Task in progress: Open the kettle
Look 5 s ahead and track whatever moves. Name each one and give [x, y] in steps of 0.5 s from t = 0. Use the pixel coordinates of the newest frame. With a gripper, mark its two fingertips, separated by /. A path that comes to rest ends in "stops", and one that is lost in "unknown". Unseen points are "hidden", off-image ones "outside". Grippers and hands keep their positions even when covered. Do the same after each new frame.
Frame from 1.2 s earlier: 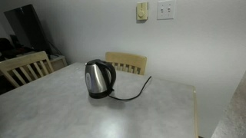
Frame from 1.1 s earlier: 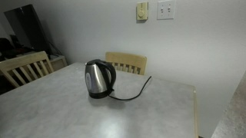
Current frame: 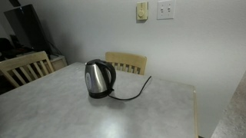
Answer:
gripper: outside/[18, 5] [44, 10]/[40, 13] [52, 30]/[48, 27] [54, 31]/[49, 28] [53, 30]/[49, 27] [70, 24]/[63, 22] [86, 21]/[77, 16] [92, 34]/[83, 30] [93, 44]/[83, 39] [92, 43]/[82, 40] [100, 47]/[90, 44]

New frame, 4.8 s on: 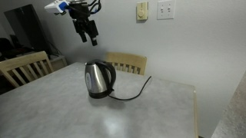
gripper: [95, 45]/[86, 42] [106, 49]/[97, 45] [107, 48]/[103, 47] [107, 56]/[107, 56] [108, 60]/[108, 60] [105, 60]/[105, 60] [104, 62]/[104, 62] [101, 62]/[101, 62] [101, 62]/[101, 62] [102, 57]/[102, 57] [101, 44]/[100, 43]

